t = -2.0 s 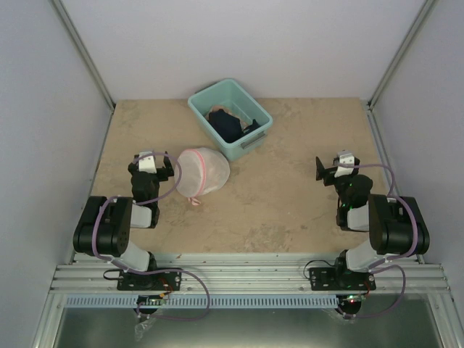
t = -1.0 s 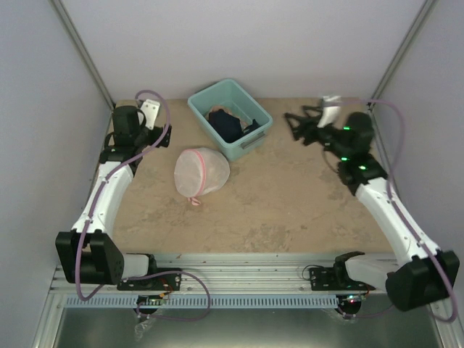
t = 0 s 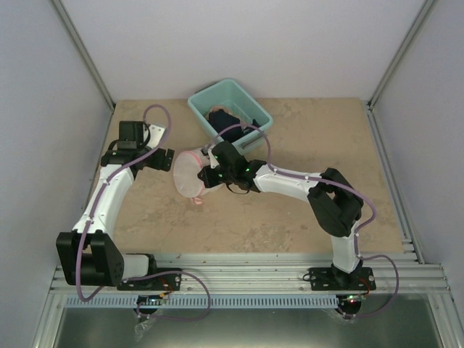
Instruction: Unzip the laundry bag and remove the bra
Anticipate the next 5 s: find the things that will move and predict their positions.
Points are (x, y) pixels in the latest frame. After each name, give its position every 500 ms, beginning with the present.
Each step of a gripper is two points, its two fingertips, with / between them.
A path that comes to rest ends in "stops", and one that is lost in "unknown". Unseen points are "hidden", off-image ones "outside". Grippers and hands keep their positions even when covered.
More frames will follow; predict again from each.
white mesh laundry bag with pink zipper: (200, 173) (195, 165) (198, 164) (195, 172) (199, 185) (197, 214) (203, 212) (204, 210) (205, 207) (202, 207) (200, 209)
robot's left gripper: (147, 148)/(172, 156) (150, 124)/(176, 142) (163, 168)/(176, 197) (171, 176)/(177, 194) (176, 192)/(176, 192) (180, 200)/(180, 200) (181, 197)/(181, 198) (181, 197)/(181, 197) (181, 197)/(181, 197) (177, 196)/(177, 196) (181, 196)/(181, 196)
robot's right gripper: (199, 176)/(200, 175) (200, 162)/(200, 162) (208, 163)/(208, 163) (205, 170)/(205, 170) (204, 168)/(208, 165) (200, 183)/(205, 176) (194, 198)/(196, 195) (191, 196)/(194, 193) (195, 190)/(195, 190) (208, 184)/(209, 184) (192, 205)/(195, 202)

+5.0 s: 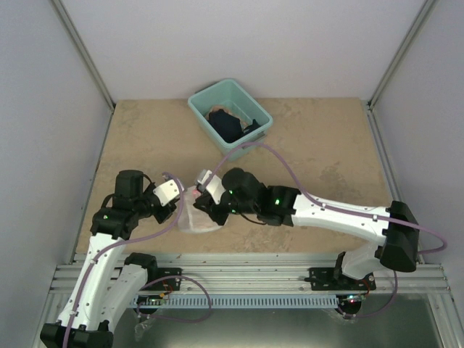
robot's left gripper: (181, 196)/(181, 196) (182, 197)/(183, 197) (183, 196)/(183, 196) (183, 195)/(183, 196) (178, 193)/(179, 194) (181, 194)/(181, 194) (181, 194)/(181, 195) (181, 195)/(181, 195) (180, 194)/(180, 195) (179, 197)/(179, 197) (184, 191)/(192, 215)
robot's right gripper: (195, 204)/(197, 201) (194, 201)/(198, 196) (195, 193)/(199, 189) (196, 189)/(196, 189) (202, 189)/(202, 189) (191, 200)/(193, 196) (194, 193)/(199, 188) (195, 187)/(196, 187) (198, 189)/(199, 189) (217, 192)/(217, 192) (208, 202)/(208, 202)

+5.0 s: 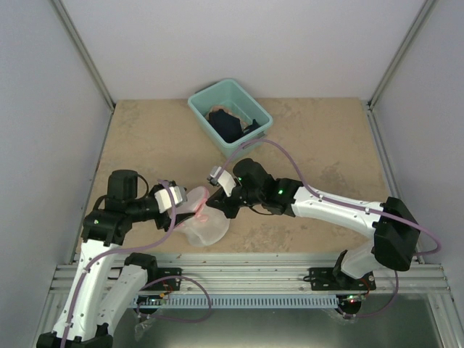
white mesh laundry bag with pink zipper: (202, 217) (199, 216) (208, 209) (209, 205) (212, 210) (210, 214) (205, 216) (204, 215) (204, 211) stops
robot's left gripper: (186, 190)/(194, 214) (189, 189)/(195, 203) (194, 199)/(194, 200) (191, 195)/(192, 196) (192, 199)/(194, 207) (190, 194)/(197, 221) (195, 207)/(196, 214) (194, 209)/(194, 209) (191, 205)/(191, 205) (189, 194)/(195, 222) (197, 199)/(200, 223)
robot's right gripper: (207, 203)/(207, 203) (204, 201)/(204, 201) (202, 196)/(202, 196) (230, 183)/(230, 183) (235, 192)/(235, 192) (215, 208)/(215, 207) (201, 209)/(202, 209) (211, 203)/(211, 203) (234, 191)/(234, 191) (227, 207)/(227, 207) (207, 217)/(207, 217)

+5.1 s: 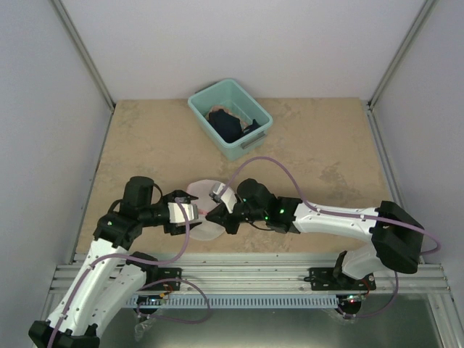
white mesh laundry bag with pink zipper: (207, 210) (205, 210) (205, 209) (207, 210) (203, 213) (200, 217) (201, 216) (199, 218) (198, 218) (198, 220) (205, 220)
robot's left gripper: (197, 199)/(201, 222) (199, 214)/(199, 214) (196, 214)/(196, 214) (194, 207)/(195, 222) (201, 210)/(202, 229) (201, 220)/(201, 220) (200, 221)/(200, 221) (199, 228)/(199, 228) (197, 234)/(196, 234) (197, 229)/(196, 238) (175, 169)/(193, 181)
robot's right gripper: (207, 218)/(207, 217) (206, 218)/(206, 218) (225, 209)/(226, 209) (236, 204)/(236, 204) (212, 214)/(212, 214) (217, 217)/(217, 217) (228, 214)/(228, 213) (224, 211)/(234, 195) (203, 198)/(215, 186) (208, 200)/(208, 199) (217, 204)/(217, 203)

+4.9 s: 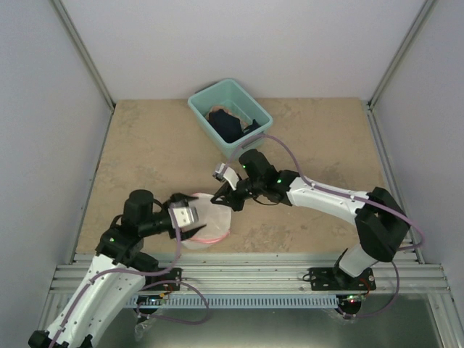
white mesh laundry bag with pink zipper: (204, 221) (210, 217) (214, 216) (217, 217) (218, 219) (222, 229) (221, 228) (220, 227) (220, 225) (225, 215) (219, 219)
peach bra: hidden hidden hidden (215, 215) (214, 214) (211, 211) (209, 210) (207, 208) (207, 207) (212, 204) (215, 201)
robot's left gripper: (197, 198)/(205, 225) (171, 177)/(185, 175) (185, 200)/(198, 194) (196, 205)/(199, 203) (192, 200)/(192, 200) (190, 198)/(190, 198) (189, 197)/(189, 197) (189, 197)/(189, 197) (188, 196)/(188, 196) (187, 196)/(187, 196) (177, 189)/(190, 181)
robot's right gripper: (212, 200)/(212, 200) (220, 203)/(220, 203) (231, 203)/(231, 202) (232, 203)/(232, 202) (252, 229)/(247, 216) (253, 210)/(255, 189) (205, 216)/(210, 205) (204, 210)/(216, 196) (211, 203)/(212, 202) (223, 198)/(223, 197) (220, 188)/(220, 188)

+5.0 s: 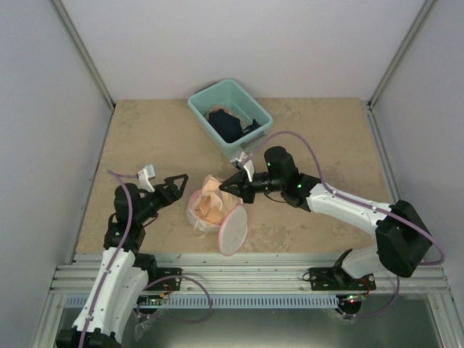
peach bra: (215, 201) (213, 197) (205, 199) (202, 207) (193, 182) (184, 143) (171, 88) (210, 85) (209, 89) (214, 101) (217, 112)
robot's left gripper: (174, 183)/(187, 176) (174, 160)/(192, 187) (188, 171)/(198, 199) (191, 182)/(194, 194) (187, 177)/(187, 178) (142, 112)/(143, 112) (145, 56)/(145, 56) (185, 46)/(185, 46) (202, 51)/(202, 52) (221, 83)/(221, 83) (236, 113)/(236, 113)
robot's right gripper: (220, 187)/(220, 187) (217, 180)/(217, 179) (204, 180)/(204, 180) (199, 189)/(199, 189) (199, 184)/(198, 171) (235, 153)/(250, 134) (253, 157)/(275, 138) (254, 160)/(275, 141) (253, 164)/(273, 148) (253, 164)/(274, 148) (258, 163)/(279, 148)

